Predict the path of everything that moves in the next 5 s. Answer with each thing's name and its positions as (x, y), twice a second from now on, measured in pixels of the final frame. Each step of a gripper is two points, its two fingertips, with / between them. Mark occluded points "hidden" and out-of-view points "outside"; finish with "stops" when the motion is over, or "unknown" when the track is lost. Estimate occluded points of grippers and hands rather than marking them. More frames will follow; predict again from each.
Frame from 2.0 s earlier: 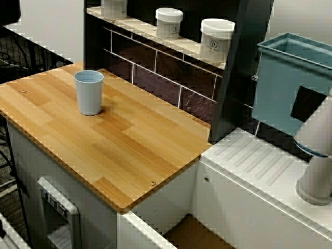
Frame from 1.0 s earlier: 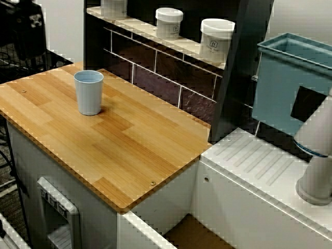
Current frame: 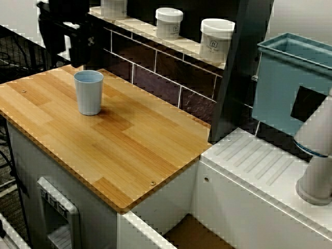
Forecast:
light blue cup: (89, 92) (89, 92) (89, 92) (89, 92) (89, 92) (89, 92) (89, 91) (88, 90) (85, 89) (83, 89) (75, 82)
black robot gripper: (54, 54)/(77, 67) (74, 56)/(98, 67) (81, 61)/(104, 72) (82, 69)/(104, 80) (82, 77)/(103, 88) (82, 81)/(104, 92) (82, 80)/(103, 91) (83, 80)/(102, 90) (86, 82)/(98, 89) (88, 84)/(94, 87) (82, 77)/(86, 80)

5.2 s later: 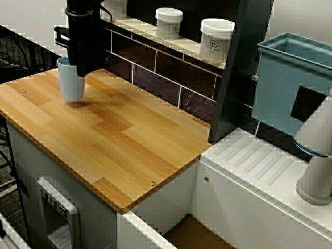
light blue cup: (72, 78) (62, 62) (50, 48) (46, 51) (43, 54) (44, 60) (45, 65) (49, 70) stops
black robot gripper: (78, 74)/(82, 76) (67, 57)/(71, 60) (54, 44)/(59, 47) (51, 47)/(55, 49) (48, 49)/(52, 52) (48, 53)/(53, 56) (48, 57)/(54, 60) (42, 55)/(59, 62) (39, 50)/(60, 58) (28, 36)/(50, 44) (11, 20)/(34, 26)

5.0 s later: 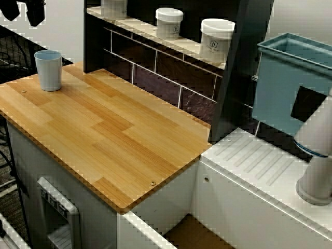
light blue cup: (49, 70) (49, 70) (49, 70) (49, 70) (49, 70) (49, 70) (47, 71) (49, 72) (55, 66) (70, 59) (89, 66)
black robot gripper: (11, 20)/(34, 26) (14, 30)/(36, 36) (17, 39)/(39, 47) (20, 43)/(41, 52) (22, 49)/(43, 58) (23, 56)/(45, 65) (29, 61)/(40, 66) (35, 64)/(40, 66) (40, 58)/(45, 60) (55, 52)/(60, 54) (73, 59)/(78, 61)

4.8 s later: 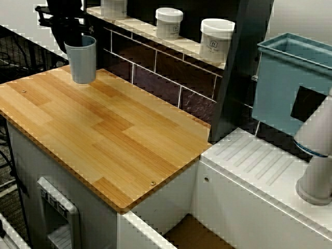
light blue cup: (82, 59) (99, 76) (115, 91) (113, 106) (111, 115) (110, 116) stops
black robot gripper: (66, 52)/(72, 54) (83, 70)/(88, 72) (99, 85)/(104, 87) (97, 98)/(103, 101) (94, 98)/(106, 101) (89, 86)/(107, 90) (85, 75)/(108, 80) (73, 67)/(97, 73) (62, 71)/(85, 78) (61, 88)/(82, 97) (59, 93)/(80, 102)

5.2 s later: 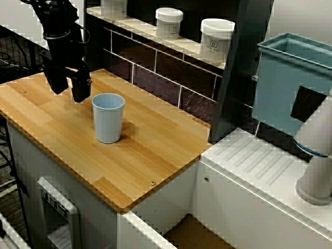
light blue cup: (108, 117) (108, 117) (108, 117) (117, 120) (144, 131) (171, 141) (173, 131) (173, 123) (172, 132) (171, 141) (171, 143)
black robot gripper: (59, 93)/(79, 102) (59, 96)/(80, 105) (63, 99)/(83, 109) (77, 108)/(97, 117) (99, 120)/(120, 129) (117, 132)/(140, 141) (115, 119)/(138, 128) (110, 88)/(131, 96) (121, 82)/(134, 89) (129, 92)/(136, 98) (140, 102)/(145, 109)

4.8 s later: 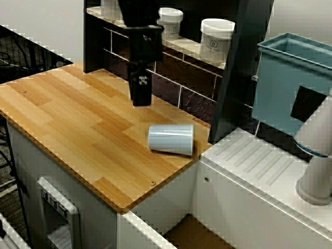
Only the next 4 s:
light blue cup: (172, 139) (170, 148) (168, 157) (167, 162) (165, 167) (165, 171) (171, 171) (192, 202) (207, 236)
black robot gripper: (136, 99)/(142, 106) (145, 107)/(150, 114) (154, 114)/(159, 122) (138, 126)/(144, 137) (121, 137)/(129, 152) (111, 148)/(121, 166) (128, 157)/(140, 177) (150, 163)/(161, 183) (155, 155)/(164, 173)

